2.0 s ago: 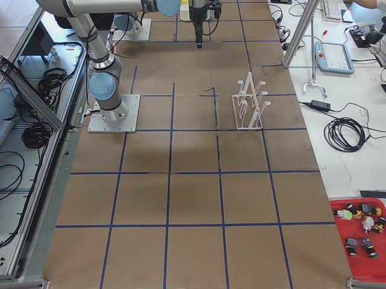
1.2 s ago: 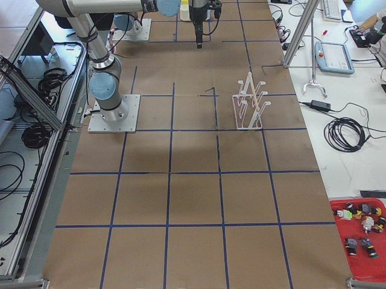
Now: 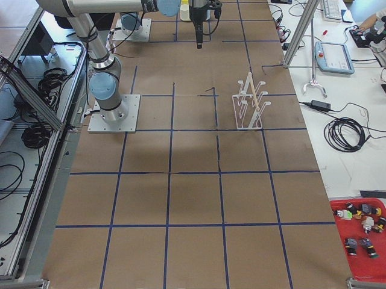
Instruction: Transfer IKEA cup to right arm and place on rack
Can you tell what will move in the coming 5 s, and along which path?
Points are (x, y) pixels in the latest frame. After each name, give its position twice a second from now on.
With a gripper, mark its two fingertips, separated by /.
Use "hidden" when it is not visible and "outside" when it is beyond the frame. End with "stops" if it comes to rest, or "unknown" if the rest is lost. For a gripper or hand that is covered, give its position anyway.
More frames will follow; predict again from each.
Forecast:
robot's left gripper: outside outside outside outside/(208, 6) (207, 5)/(208, 12) (207, 9)/(207, 15) (206, 10)/(207, 15) (207, 12)/(207, 12) (207, 6)/(207, 6) outside outside
robot's right gripper: (199, 37)/(199, 48) (200, 37)/(200, 49) (209, 38)/(209, 50) (216, 30)/(215, 44) (218, 24)/(216, 41) (217, 14)/(214, 33) (219, 7)/(215, 26) stops

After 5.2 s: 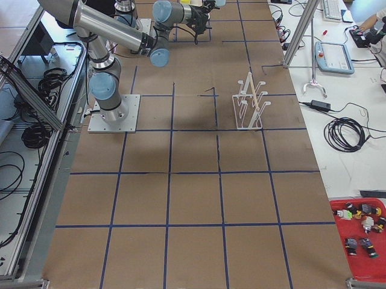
light blue cup: (220, 1) (227, 1) (230, 3) (223, 9) (215, 15) stops
robot's left gripper: outside outside outside (214, 11)/(213, 11) (208, 14)/(208, 14) (208, 14)/(208, 14) (208, 14)/(208, 14) (208, 14)/(208, 14) (208, 13)/(208, 13) stops
robot's right gripper: (219, 10)/(212, 27) (215, 16)/(207, 32) (214, 17)/(205, 32) (213, 16)/(203, 30) (215, 16)/(205, 29) (217, 17)/(207, 30) (223, 15)/(212, 27) (224, 14)/(213, 26) (223, 14)/(212, 26) (222, 15)/(214, 25) (222, 15)/(214, 24)

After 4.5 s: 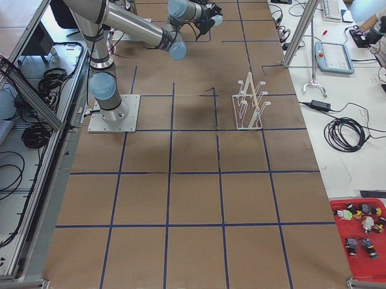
light blue cup: (215, 16) (217, 16) (218, 17) (220, 17) (228, 24) (240, 34) (256, 48) (266, 59) (270, 66) (272, 74) (267, 80)
robot's left gripper: (208, 13)/(207, 13) (210, 11)/(206, 12) (214, 9)/(203, 9) outside outside outside outside outside outside outside outside
robot's right gripper: (222, 15)/(214, 25) (222, 15)/(214, 24) (223, 15)/(215, 23) (226, 14)/(218, 23) (234, 19)/(227, 30) (244, 29)/(241, 42) (262, 44)/(262, 56) (270, 55)/(272, 65) (276, 63)/(278, 73) (276, 67)/(278, 77) (275, 70)/(276, 80)

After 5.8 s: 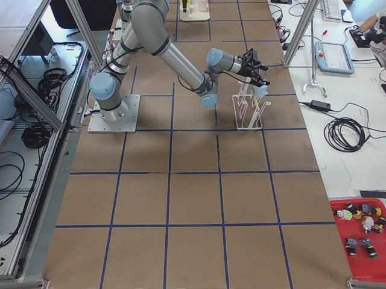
cream white cup: (185, 12) (185, 12) (185, 12) (185, 11) hidden hidden hidden hidden (232, 1) (228, 4) (224, 7)
robot's left gripper: (186, 6)/(186, 13) (185, 9)/(185, 15) (185, 12)/(185, 15) (186, 11)/(186, 11) outside outside outside outside outside (219, 9)/(219, 9) (216, 10)/(216, 10)
robot's right gripper: (268, 71)/(270, 84) (270, 60)/(272, 73) (263, 40)/(265, 55) (239, 21)/(240, 39) (221, 8)/(221, 27) (214, 6)/(212, 25) (214, 5)/(209, 21) (214, 5)/(208, 21) (214, 7)/(207, 22) (215, 12)/(206, 26) (218, 12)/(209, 26)

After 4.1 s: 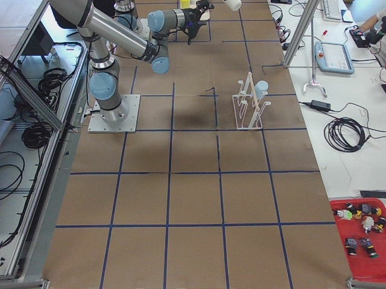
cream white cup: (232, 1) (227, 5) (223, 8) (221, 9) (221, 9) (222, 9) (222, 10) (222, 11) (223, 11) (223, 11) (229, 15)
robot's left gripper: (228, 1)/(227, 1) (218, 9)/(218, 9) (216, 10)/(216, 10) (216, 10)/(216, 10) (216, 10)/(216, 10) (216, 10)/(216, 10) (216, 9)/(216, 9) (216, 9)/(216, 9) (216, 9)/(216, 9) (219, 7)/(214, 8) outside/(213, 3)
robot's right gripper: (214, 8)/(207, 23) (215, 13)/(206, 26) (218, 13)/(209, 26) (220, 11)/(211, 24) (224, 8)/(215, 22) (227, 5)/(218, 20) (229, 5)/(221, 19) (229, 6)/(221, 19) (229, 7)/(222, 17) stops

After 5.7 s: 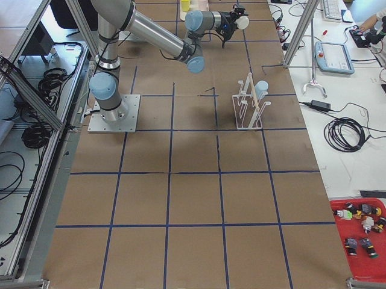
cream white cup: (241, 22) (252, 40) (263, 58) (271, 73) (276, 87) (276, 96) (271, 101) (267, 107) stops
robot's left gripper: outside/(223, 1) outside/(224, 6) outside/(213, 1) outside stops
robot's right gripper: (248, 16)/(242, 27) (258, 31)/(253, 44) (269, 51)/(266, 65) (280, 72)/(280, 84) (285, 83)/(287, 94) (280, 92)/(282, 103) (275, 95)/(276, 106) (275, 91)/(276, 106) (280, 80)/(282, 95) (271, 69)/(272, 84) (253, 64)/(253, 79)

